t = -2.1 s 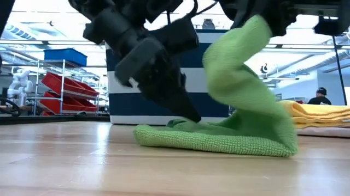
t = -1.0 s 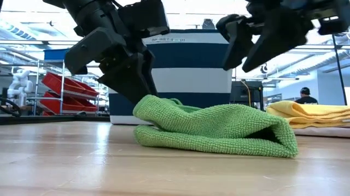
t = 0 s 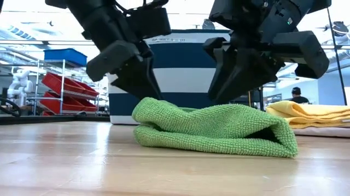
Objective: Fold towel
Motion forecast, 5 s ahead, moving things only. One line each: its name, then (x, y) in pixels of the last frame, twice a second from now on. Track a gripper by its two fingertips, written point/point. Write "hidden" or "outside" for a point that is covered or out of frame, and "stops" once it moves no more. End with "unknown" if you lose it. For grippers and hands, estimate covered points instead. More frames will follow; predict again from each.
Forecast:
green towel: (215, 128) (215, 129) (215, 129) (209, 132) (208, 132) (209, 129) (210, 130) (215, 131) stops
robot's left gripper: (161, 102)/(159, 108) (163, 96)/(159, 102) (169, 102)/(164, 109) (172, 108)/(167, 115) (171, 116)/(166, 124) (175, 109)/(174, 117) (171, 96)/(171, 100) (184, 89)/(184, 86) (178, 83)/(177, 79) (180, 80)/(179, 75) (176, 78)/(172, 72)
robot's right gripper: (215, 102)/(209, 98) (217, 102)/(210, 99) (227, 110)/(217, 107) (231, 146)/(219, 140) (230, 145)/(218, 140) (234, 147)/(221, 142) (234, 147)/(221, 142) (247, 106)/(237, 102) (248, 114)/(237, 111) (234, 124)/(228, 120) (228, 119)/(228, 119)

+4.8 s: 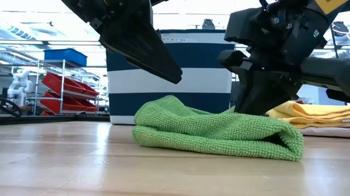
green towel: (215, 131) (214, 126) (215, 128) (215, 130) (215, 132) (215, 132) (215, 132) (215, 132) (215, 132) (206, 133) (196, 134)
yellow towel: (311, 114) (311, 114) (311, 114) (311, 114) (311, 114) (311, 114) (311, 114) (311, 115) (311, 115) (306, 114) (301, 113)
pale pink towel: (314, 131) (314, 131) (314, 131) (314, 131) (314, 131) (314, 131) (314, 131) (314, 131) (315, 132) (310, 132) (305, 133)
robot's left gripper: (179, 80)/(178, 75) (164, 72)/(156, 63) (162, 70)/(153, 61) (162, 70)/(153, 62) (171, 76)/(167, 70) (173, 76)/(168, 71) (178, 78)/(175, 74) stops
robot's right gripper: (235, 124)/(234, 124) (202, 89)/(201, 89) (192, 99)/(187, 96) (203, 85)/(193, 81) (269, 105)/(253, 102) (292, 129)/(282, 120) (321, 127)/(309, 115) (336, 119)/(319, 107) (327, 109)/(314, 98) (326, 139)/(317, 127) (308, 139)/(307, 139)

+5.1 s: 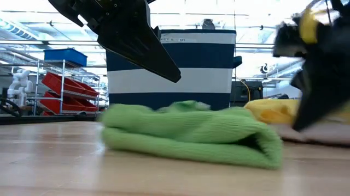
green towel: (194, 134) (143, 137) (134, 140) (134, 140) (133, 140) (127, 138) stops
yellow towel: (300, 113) (287, 107) (285, 111) (285, 111) (283, 113) (268, 121) (254, 119) (254, 118) (254, 117) (254, 117) (251, 114)
pale pink towel: (304, 133) (290, 137) (288, 138) (288, 138) (286, 138) (277, 139) (269, 137) stops
robot's left gripper: (179, 78)/(176, 75) (176, 82)/(172, 80) (176, 82)/(173, 79) (179, 84)/(178, 82) (178, 84)/(178, 81) (178, 85)/(177, 83) (174, 91)/(174, 89) (176, 89)/(176, 88) (180, 88)/(181, 86) stops
robot's right gripper: (298, 132)/(297, 132) (256, 88)/(252, 94) (274, 45)/(255, 64) (317, 91)/(284, 90) (290, 102)/(259, 101) (261, 139)/(244, 134) (230, 91)/(223, 97) (291, 69)/(269, 73) (234, 83)/(225, 83) (221, 81)/(209, 86) (209, 111)/(198, 113)

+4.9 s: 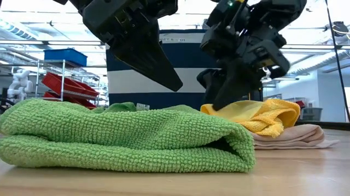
yellow towel: (254, 117) (239, 102) (225, 88) (217, 81) (218, 85) (220, 89) (222, 91) (226, 90) (230, 89) (240, 97) (254, 111)
pale pink towel: (268, 136) (268, 136) (267, 135) (267, 135) (267, 135) (267, 135) (267, 135) (266, 135) (266, 135) (261, 135) (254, 134)
robot's left gripper: (179, 89)/(180, 87) (179, 89)/(180, 87) (179, 88)/(180, 87) (179, 89)/(180, 86) (179, 89)/(180, 87) (179, 92)/(180, 90) (212, 89)/(215, 86) (223, 110)/(226, 112) (201, 120)/(204, 125) (197, 123)/(200, 129) (191, 126)/(193, 132)
robot's right gripper: (212, 108)/(200, 109) (211, 127)/(204, 128) (212, 58)/(212, 58) (199, 48)/(199, 48) (204, 97)/(204, 97) (205, 68)/(205, 68) (203, 62)/(203, 62) (205, 60)/(205, 60) (211, 61)/(211, 61) (233, 77)/(232, 77) (280, 109)/(244, 110)

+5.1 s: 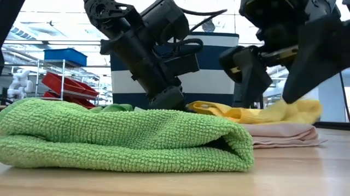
green towel: (125, 138) (125, 138) (120, 137) (106, 132) (113, 74) (222, 50) (275, 43) (272, 56) (261, 73) (249, 90) (244, 101)
robot's left gripper: (190, 123)/(192, 129) (160, 109)/(159, 115) (148, 112)/(143, 117) (146, 109)/(140, 116) (147, 72)/(144, 78) (192, 38)/(191, 36) (228, 55)/(231, 53) (228, 82)/(232, 84) (215, 97)/(219, 102) (188, 102)/(193, 110) (170, 104)/(176, 112)
robot's right gripper: (283, 101)/(244, 105) (301, 64)/(246, 70) (279, 133)/(216, 111) (202, 132)/(194, 126) outside outside outside outside (241, 30)/(241, 30) (232, 56)/(232, 56) (225, 77)/(227, 75)

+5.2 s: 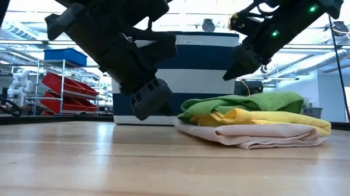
robot's left gripper: (166, 106)/(171, 114) (175, 106)/(182, 113) (186, 104)/(194, 107) (185, 103)/(194, 107) (187, 106)/(195, 108) stops
robot's right gripper: (224, 78)/(228, 75) (242, 79)/(237, 79) (206, 80)/(205, 79) (194, 91)/(194, 92) (186, 97)/(186, 98) (186, 105)/(185, 105) (185, 101)/(182, 101) (183, 107)/(183, 107) (183, 103)/(182, 103) (189, 109)/(188, 109) (190, 118)/(190, 117)

